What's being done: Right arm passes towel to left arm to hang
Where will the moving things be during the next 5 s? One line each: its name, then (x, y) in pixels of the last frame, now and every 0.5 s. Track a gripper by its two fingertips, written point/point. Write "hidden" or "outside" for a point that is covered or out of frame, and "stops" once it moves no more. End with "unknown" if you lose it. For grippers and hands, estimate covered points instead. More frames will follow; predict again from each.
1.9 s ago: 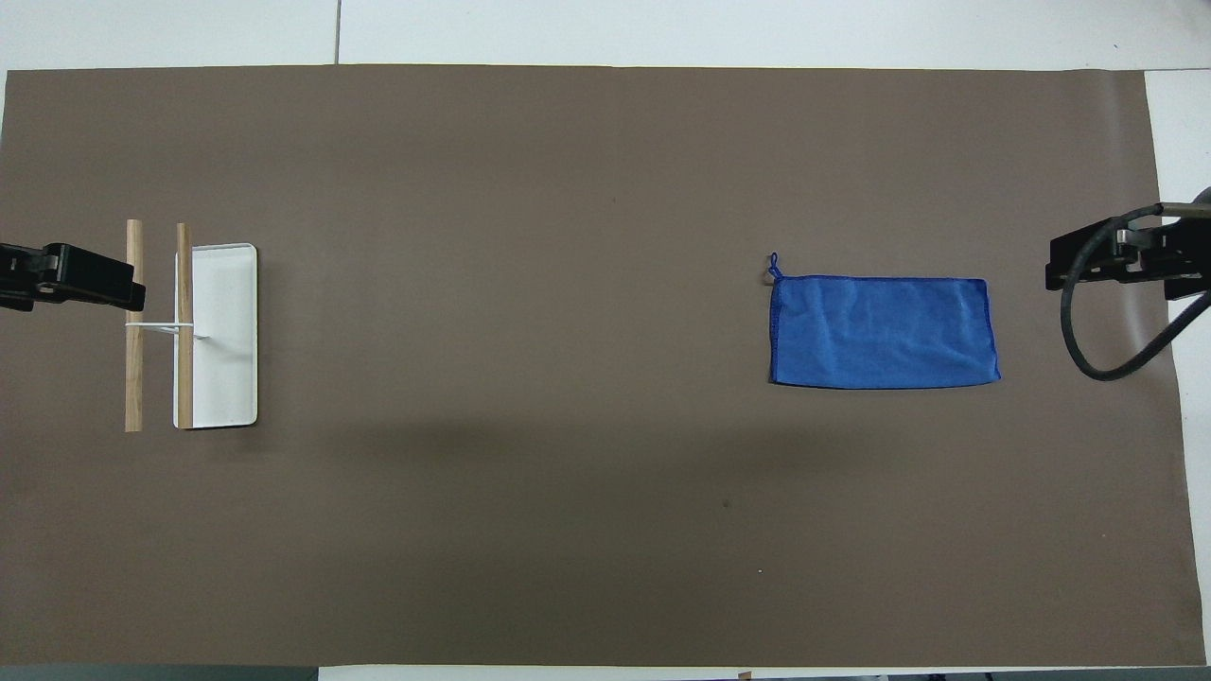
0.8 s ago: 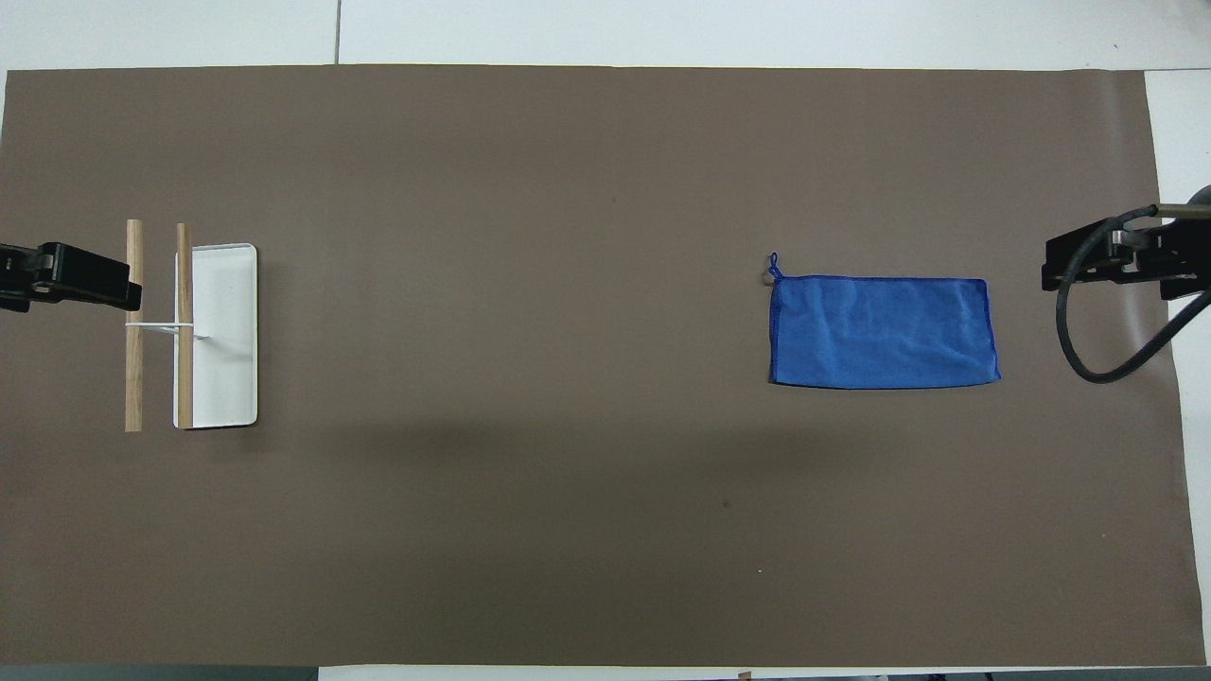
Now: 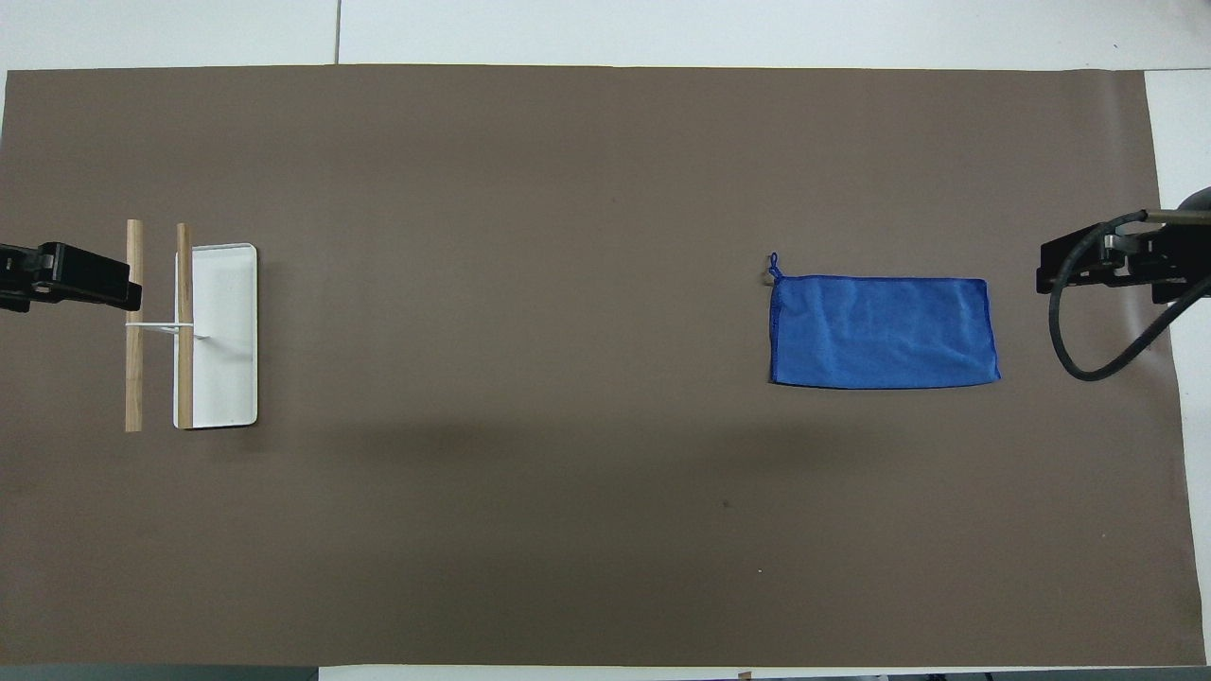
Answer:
blue towel: (882, 331) (882, 331) (882, 331) (882, 331) (882, 331) (882, 331) (882, 331) (882, 331) (882, 330) (879, 318) (915, 264)
robot's right gripper: (1154, 289)/(1045, 279) (1120, 257)/(1020, 248) (1036, 236)/(953, 234) (1001, 255)/(925, 253) (974, 280)/(903, 279) (951, 301)/(884, 301) (934, 306)/(870, 310) (929, 307)/(874, 311) (901, 308)/(896, 308) (920, 293)/(917, 294) (937, 239)/(934, 239)

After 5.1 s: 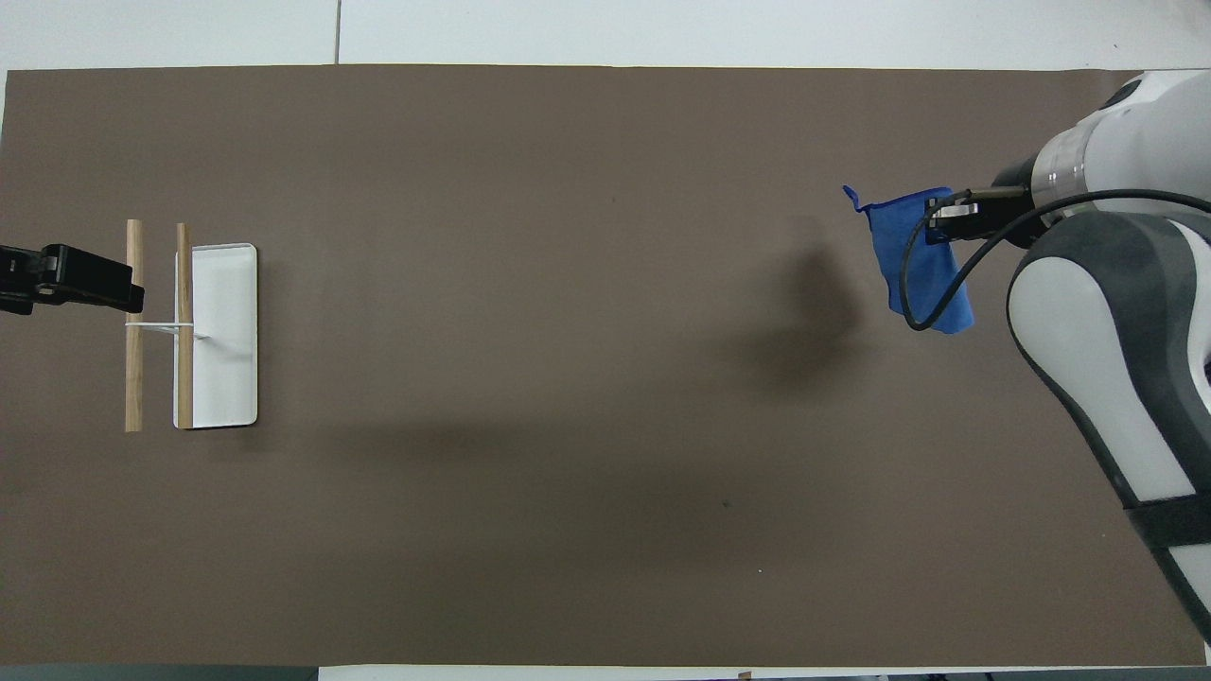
blue towel: (920, 257) (814, 234) (689, 200) (588, 175) (532, 178) (452, 206) (440, 216) (420, 232) (416, 229) (419, 240) (457, 289)
robot's left gripper: (132, 295)/(28, 297) (133, 296)/(30, 298) (155, 284)/(56, 302) (225, 281)/(143, 317) (311, 277)/(248, 335) (373, 243)/(343, 325) (403, 219)/(403, 308) (434, 214)/(444, 287) (426, 237)/(426, 240) (419, 243)/(419, 245) (406, 247)/(406, 249)
robot's right gripper: (932, 232)/(929, 232) (843, 200)/(840, 198) (717, 167)/(715, 164) (605, 138)/(605, 133) (535, 148)/(535, 143) (468, 175)/(469, 170) (446, 184)/(447, 180) (428, 197)/(429, 192) (427, 196)/(428, 192) (429, 195)/(430, 190) (491, 197)/(491, 110)

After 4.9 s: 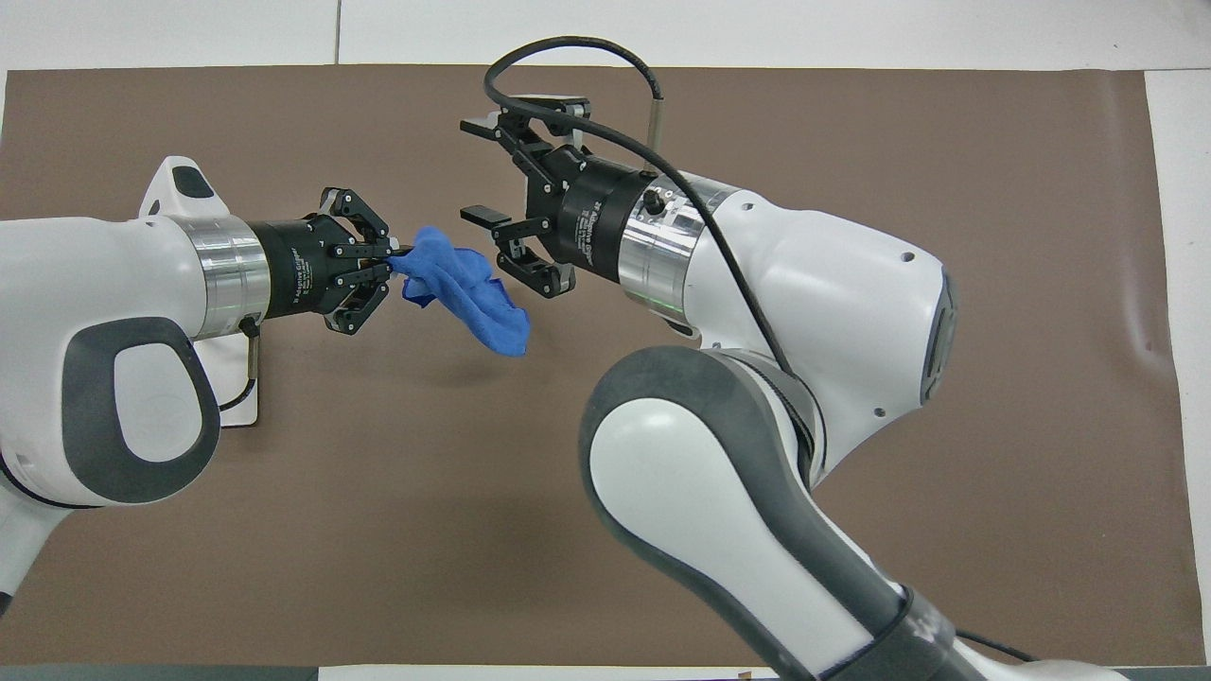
blue towel: (464, 289) (424, 287) (356, 302) (255, 312) (175, 318) (145, 327) (141, 330) (146, 334) (172, 341) stops
robot's left gripper: (410, 246)/(410, 248) (380, 244)/(379, 247) (294, 270)/(294, 271) (183, 267)/(182, 268) (72, 276)/(70, 278) (39, 284)/(37, 285) (3, 300)/(2, 301) (16, 323)/(15, 324) (16, 340)/(3, 345) (43, 306)/outside (109, 278)/(25, 291)
robot's right gripper: (466, 204)/(468, 132) (621, 181)/(581, 98) (801, 166)/(732, 130) (929, 201)/(842, 191) (1079, 262)/(978, 248) (1179, 280)/(1071, 257) (1172, 295)/(1065, 273) (1177, 297)/(1070, 276) (1182, 299)/(1072, 284) (1191, 286)/(1080, 274) (1179, 285)/(1068, 275)

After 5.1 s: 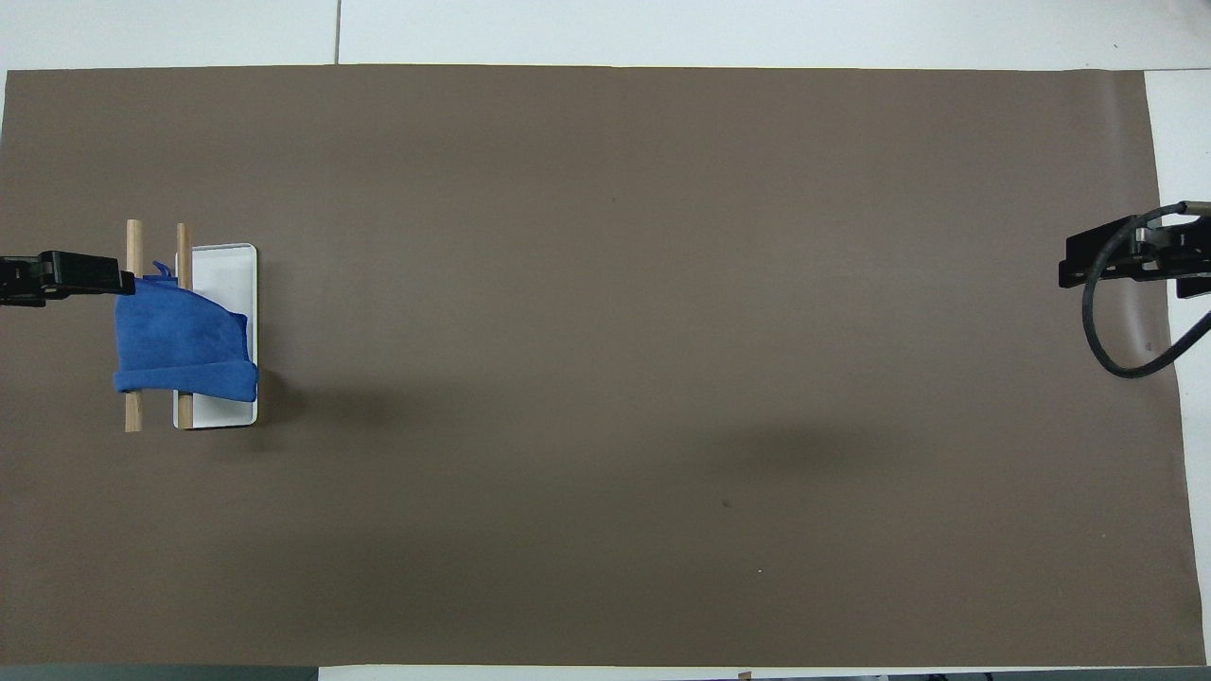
robot's left gripper: (121, 278)/(36, 290) (151, 288)/(53, 292) (141, 269)/(41, 273) (149, 298)/(49, 301) (148, 302)/(44, 305) (163, 297)/(57, 296) stops
robot's right gripper: (1179, 285)/(1068, 275) (1179, 285)/(1069, 275) (1183, 285)/(1073, 274) (1183, 285)/(1072, 275) (1183, 285)/(1072, 275) (1182, 285)/(1072, 275) (1182, 286)/(1072, 275) (1182, 286)/(1072, 275) (1180, 285)/(1069, 275) (1209, 286)/(1098, 282) (1205, 287)/(1094, 282)

